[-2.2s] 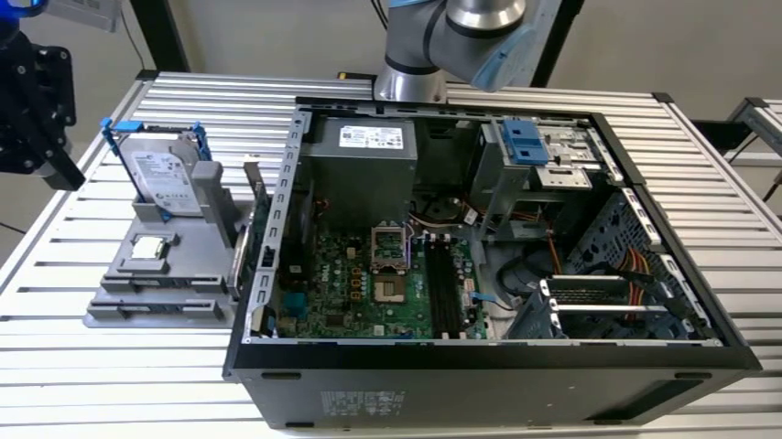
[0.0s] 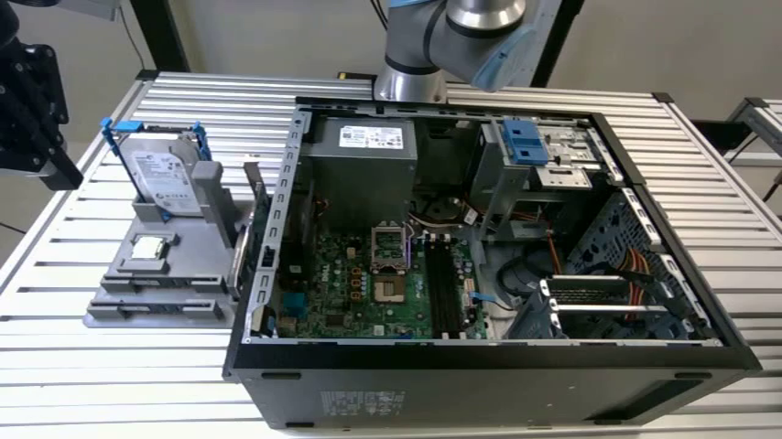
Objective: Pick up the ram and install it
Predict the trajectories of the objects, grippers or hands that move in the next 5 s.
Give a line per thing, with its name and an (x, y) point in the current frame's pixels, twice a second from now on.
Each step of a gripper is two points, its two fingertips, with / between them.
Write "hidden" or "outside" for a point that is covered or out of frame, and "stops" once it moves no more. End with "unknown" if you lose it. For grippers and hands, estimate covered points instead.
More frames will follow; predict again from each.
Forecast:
gripper: (68, 182)/(68, 182) (68, 182)/(68, 182) (76, 136)/(41, 211) (75, 136)/(41, 211) (75, 136)/(41, 211) (75, 136)/(42, 211) (74, 136)/(42, 211) (75, 136)/(41, 211) (79, 137)/(40, 213) stops

